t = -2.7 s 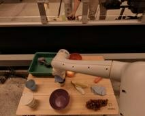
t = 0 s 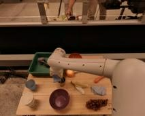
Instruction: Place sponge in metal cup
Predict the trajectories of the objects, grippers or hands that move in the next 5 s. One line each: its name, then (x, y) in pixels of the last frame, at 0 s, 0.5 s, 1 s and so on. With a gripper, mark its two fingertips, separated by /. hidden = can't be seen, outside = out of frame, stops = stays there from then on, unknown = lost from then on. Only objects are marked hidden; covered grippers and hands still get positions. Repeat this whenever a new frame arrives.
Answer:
blue sponge: (57, 78) (57, 78) (57, 78) (58, 78) (59, 78) (60, 78) stops
robot's right gripper: (56, 75)/(55, 75) (56, 75)/(55, 75) (57, 75)/(54, 75) (57, 75)/(56, 75) (58, 75)/(57, 75) (60, 75)/(59, 75) (61, 75)/(60, 75) (61, 75)/(60, 75) (61, 76)/(60, 75) stops

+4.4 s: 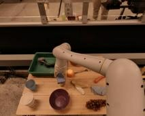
robot's right gripper: (60, 76)/(59, 76) (60, 76)/(59, 76) (61, 77)/(60, 76) (61, 77)/(60, 77) (64, 77)/(56, 76) (67, 77)/(52, 76) stops

